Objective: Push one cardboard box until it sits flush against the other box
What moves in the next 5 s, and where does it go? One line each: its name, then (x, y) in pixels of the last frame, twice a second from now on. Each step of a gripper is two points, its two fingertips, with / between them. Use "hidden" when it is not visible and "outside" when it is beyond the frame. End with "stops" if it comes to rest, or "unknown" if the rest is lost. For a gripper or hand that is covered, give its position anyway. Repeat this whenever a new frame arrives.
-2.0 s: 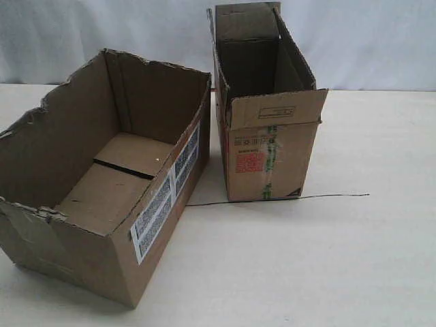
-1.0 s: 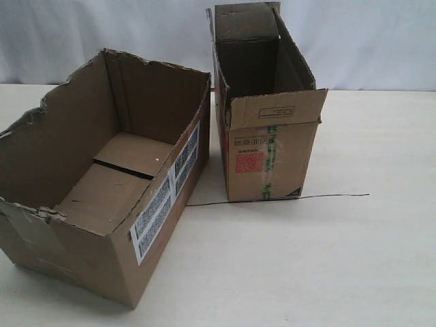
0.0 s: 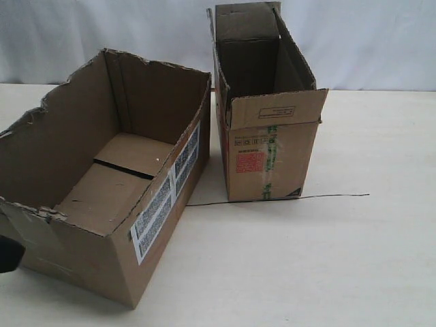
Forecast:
wide cardboard box with torn edges: (104, 176) (104, 176) (121, 141) (129, 120) (130, 118) (131, 117) (132, 112) (132, 110) (132, 110) (137, 111) (143, 112)
robot's left gripper: (20, 255)/(20, 255) (62, 236)/(62, 236) (98, 186)/(98, 186) (115, 158)/(115, 158) (126, 156)/(126, 156) (122, 161)/(122, 161) (123, 139)/(123, 139) (129, 123)/(129, 123) outside outside (52, 114)/(52, 114)

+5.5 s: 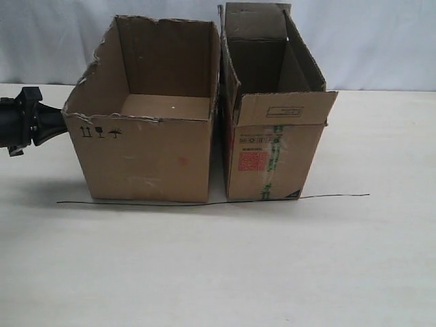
wide cardboard box with torn edges: (148, 112) (148, 112) (150, 112) (156, 112) stops
robot's left gripper: (78, 118)/(78, 118) (73, 130)/(73, 130) (84, 125)/(84, 125) (30, 109)/(30, 109) outside outside outside outside outside outside outside

